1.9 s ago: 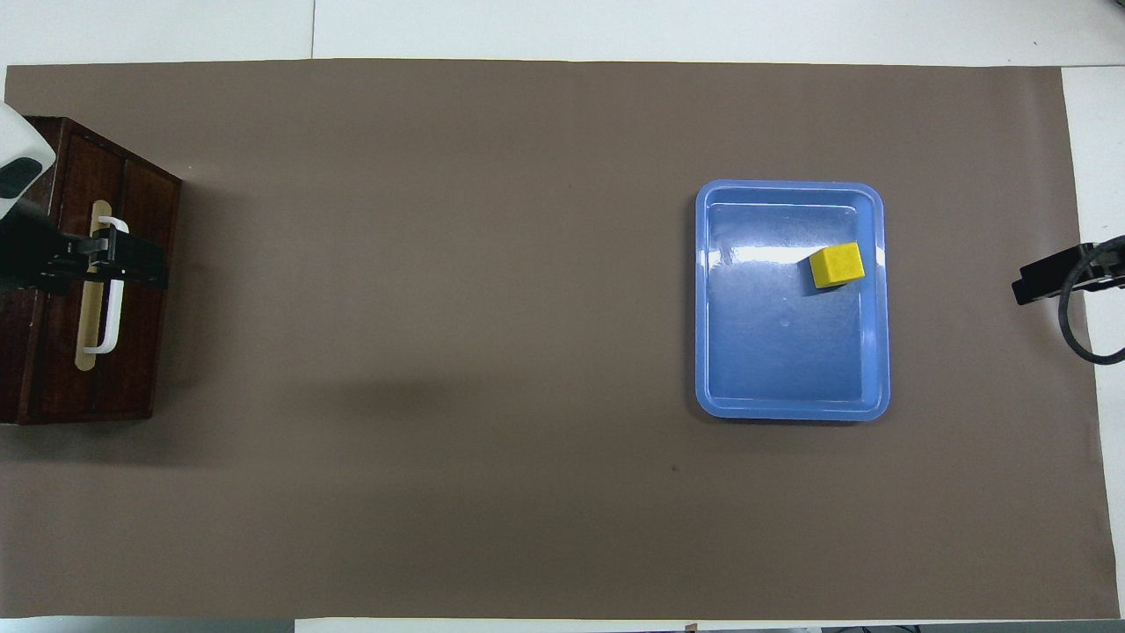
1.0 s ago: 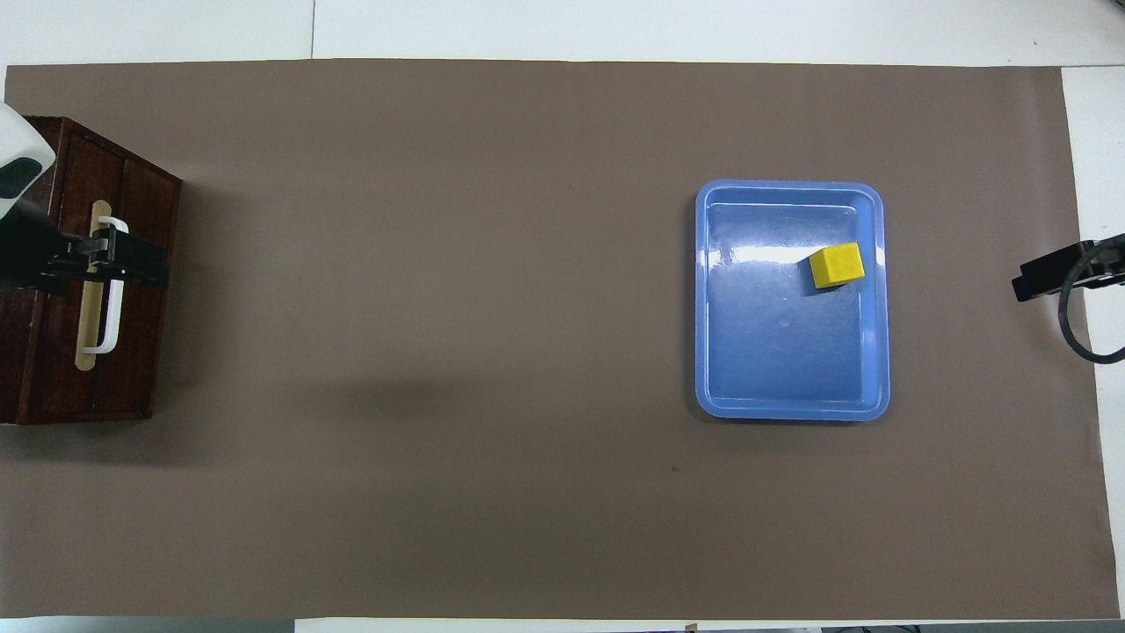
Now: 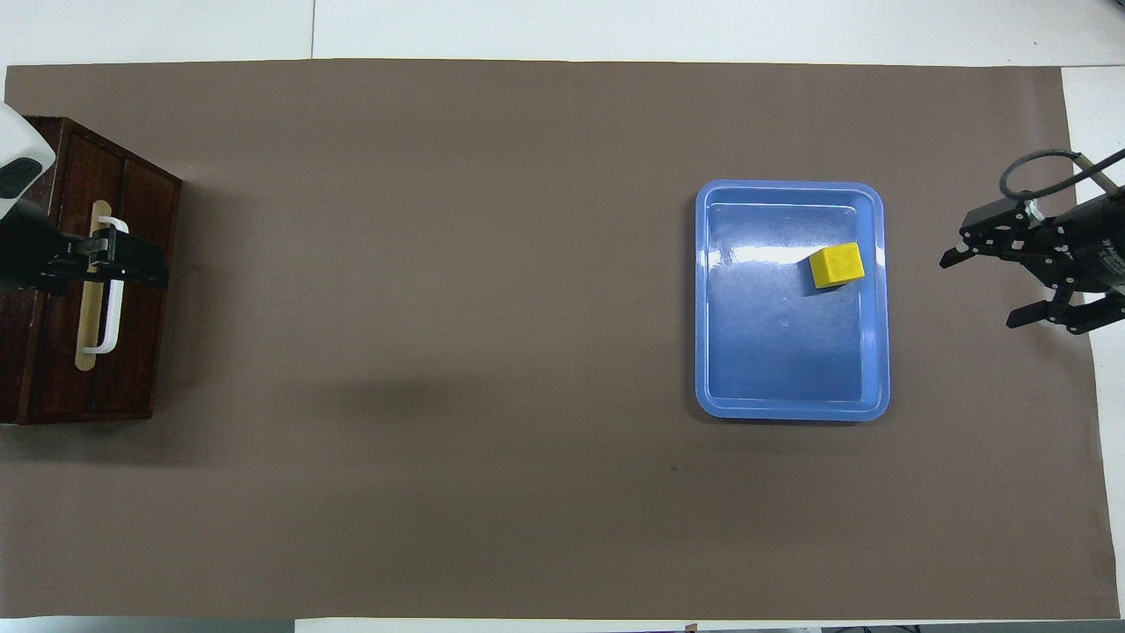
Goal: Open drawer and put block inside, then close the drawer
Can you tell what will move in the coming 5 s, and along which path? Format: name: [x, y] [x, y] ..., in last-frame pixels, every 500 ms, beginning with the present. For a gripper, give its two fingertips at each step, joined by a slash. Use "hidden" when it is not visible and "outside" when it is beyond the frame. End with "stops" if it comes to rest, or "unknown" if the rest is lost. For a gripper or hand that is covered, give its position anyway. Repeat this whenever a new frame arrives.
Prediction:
yellow block: [837, 265] [837, 265] [837, 265] [837, 265] [837, 265] [837, 265] [837, 265] [837, 265] [826, 244] [815, 220] [802, 209]
robot's left gripper: [157, 279]/[64, 286] [157, 279]/[64, 286] [160, 279]/[67, 286] [178, 270]/[82, 268] [182, 266]/[90, 252] [193, 283]/[109, 264] [186, 282]/[104, 261] [171, 275]/[89, 254] [174, 271]/[92, 251] [183, 270]/[103, 250] [199, 268]/[121, 246]
robot's right gripper: [1008, 316]/[945, 261] [930, 308]/[905, 239] [876, 310]/[862, 247] [870, 302]/[856, 240] [866, 295]/[851, 234] [858, 291]/[840, 231] [856, 288]/[840, 234] [848, 279]/[838, 245] [845, 252]/[836, 216] [819, 226]/[808, 184] [818, 230]/[806, 183]

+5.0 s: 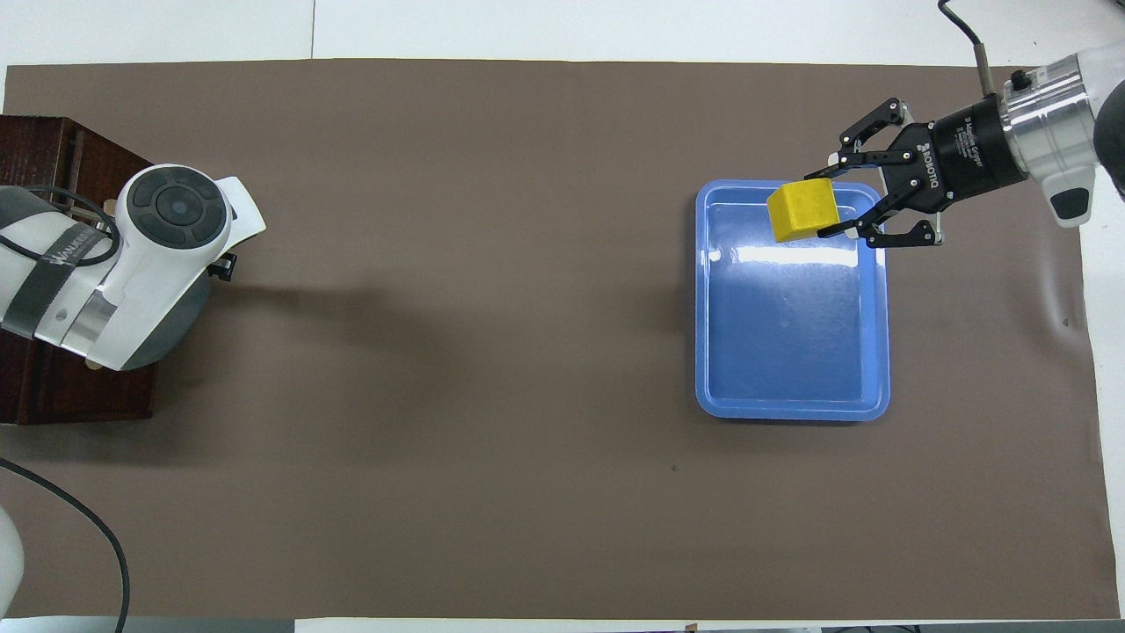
yellow block: [803, 209] [778, 209] [772, 209] [772, 209] [772, 209] [772, 209] [770, 209] [761, 212] [725, 216] [665, 215] [605, 213]
wooden drawer with white handle: [49, 281] [72, 281] [106, 281] [121, 281] stops
robot's left gripper: [198, 268]/[119, 246] [224, 269]/[148, 246] [262, 272]/[188, 250] [284, 276]/[212, 253] [287, 278]/[215, 254] [272, 275]/[196, 249] [266, 253]/[177, 234] [326, 228]/[245, 261] [396, 213]/[348, 284] [450, 194]/[425, 275] [474, 180]/[464, 263]
robot's right gripper: [819, 230]/[807, 183] [791, 230]/[780, 183] [787, 231]/[775, 184] [787, 231]/[775, 184] [787, 231]/[775, 184] [787, 231]/[775, 183] [787, 231]/[775, 183] [778, 233]/[766, 186] [734, 236]/[724, 189] [650, 229]/[644, 181] [600, 235]/[594, 185]

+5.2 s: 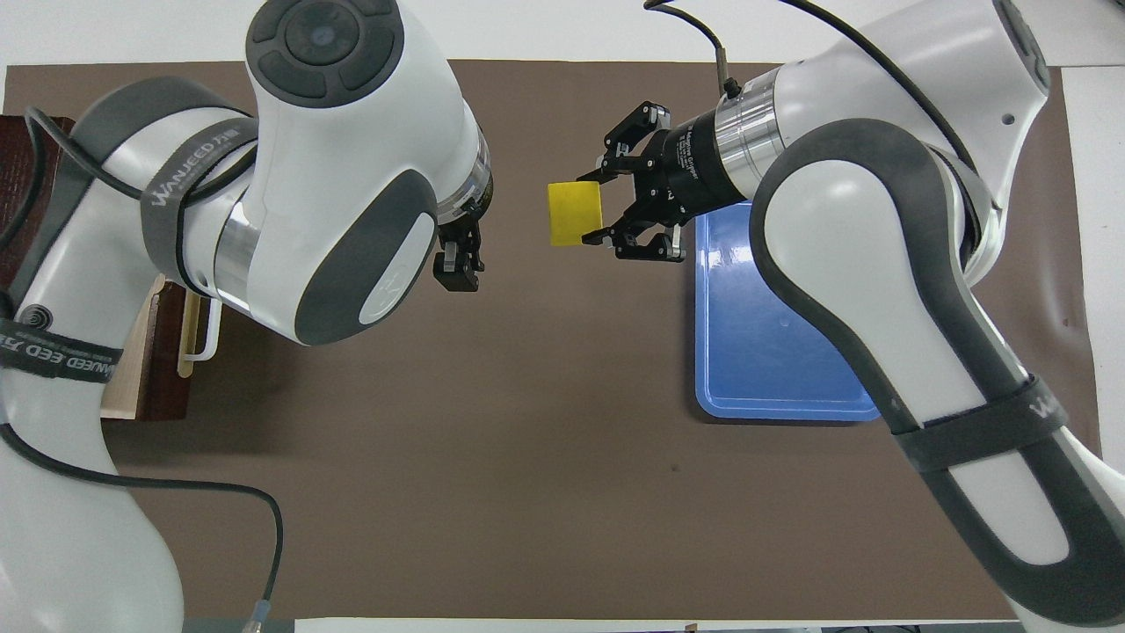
yellow block: [575, 213] [566, 216] [557, 221] [554, 222] [554, 222] [554, 222] [554, 222] [556, 218] [553, 215] [527, 212] [435, 193]
robot's left gripper: [473, 179]/[471, 263] [468, 179]/[477, 262] [494, 190]/[505, 273] [521, 188]/[532, 272] [522, 187]/[533, 268] [524, 188]/[535, 265] [531, 189]/[540, 256] [535, 203]/[541, 251] [534, 201]/[541, 249] [525, 200]/[529, 248] [424, 181]/[423, 227]
robot's right gripper: [589, 236]/[584, 186] [579, 239]/[574, 190] [571, 244]/[566, 194] [568, 246]/[564, 196] [568, 246]/[563, 196] [568, 246]/[563, 196] [568, 245]/[564, 196] [569, 242]/[565, 192] [570, 245]/[566, 187] [584, 249]/[582, 164] [726, 218]/[714, 134]

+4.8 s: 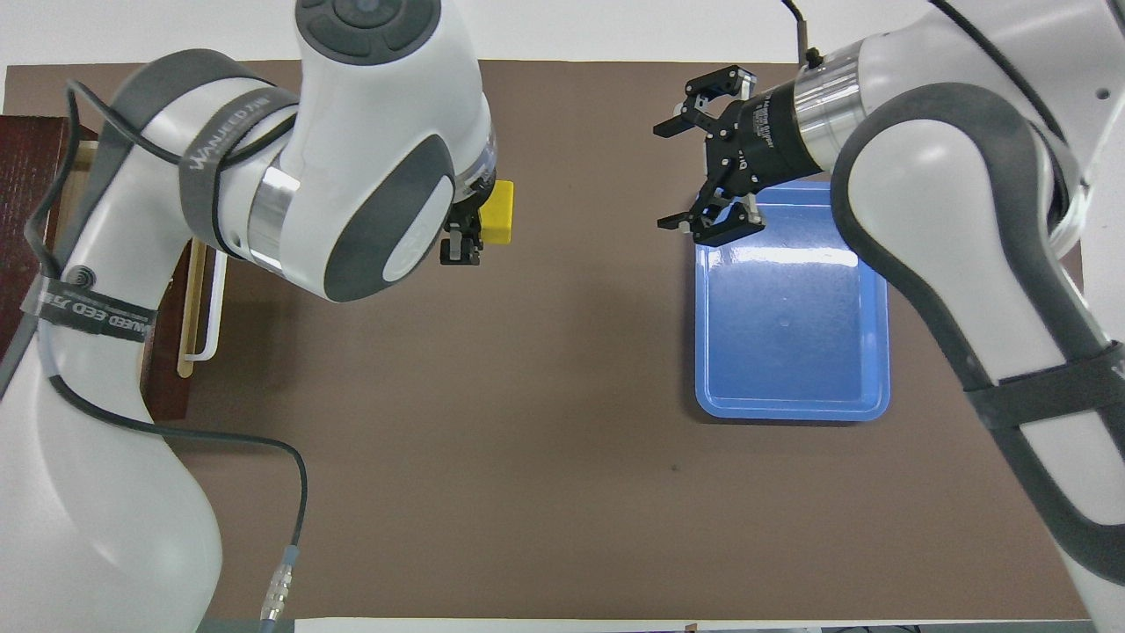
yellow block: [487, 211] [325, 157] [204, 166] [119, 192] [102, 227] [118, 256] [127, 275] [132, 286] stops
robot's left gripper: [471, 196]/[471, 243] [317, 142]/[312, 190] [193, 140]/[177, 188] [108, 164]/[92, 210] [101, 203]/[92, 248] [121, 238]/[114, 281] [127, 262]/[120, 304] [139, 273]/[133, 315] [139, 266]/[130, 323] [104, 240]/[94, 315] [170, 198]/[162, 281]
robot's right gripper: [667, 220]/[664, 135] [821, 231]/[783, 154] [932, 245]/[859, 203] [1081, 245]/[984, 243] outside/[1070, 328] outside/[1034, 330] [1122, 301]/[1026, 313] outside/[1045, 309] stops

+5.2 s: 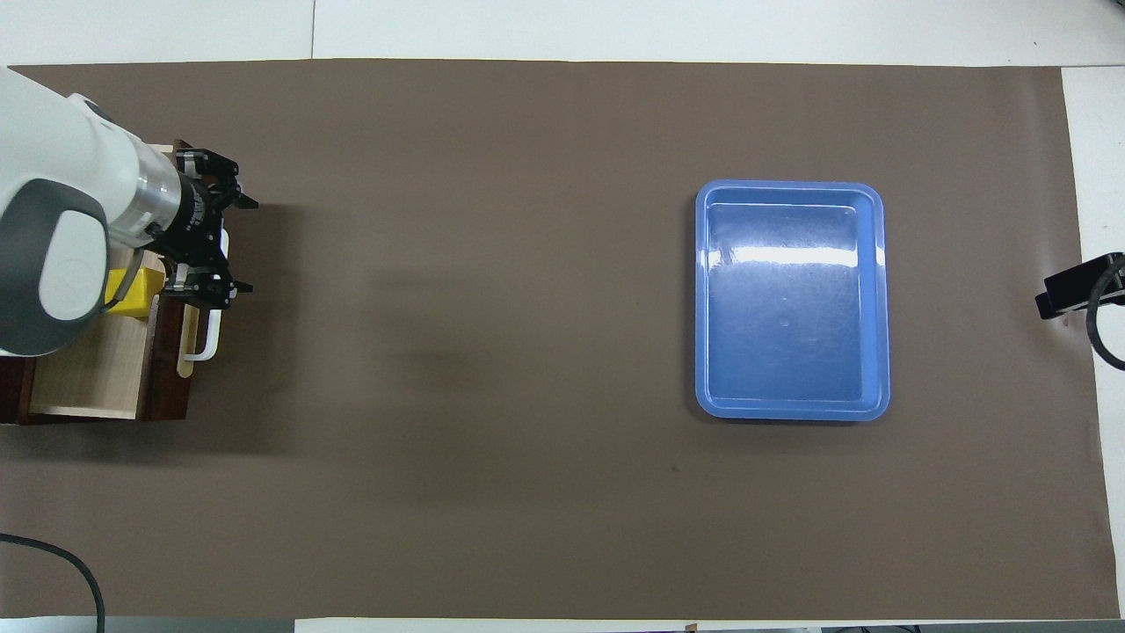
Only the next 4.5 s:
wooden drawer with white handle: [128, 281] [126, 281] [112, 280] [66, 280] [42, 281] stops
robot's left gripper: [246, 209]/[241, 285] [227, 224]/[224, 296] [175, 229]/[170, 301] [110, 235]/[102, 307] [78, 239]/[71, 312] [95, 204]/[86, 283] [112, 210]/[57, 281] [124, 237]/[42, 277] [157, 238]/[71, 271] [154, 277]/[61, 289]

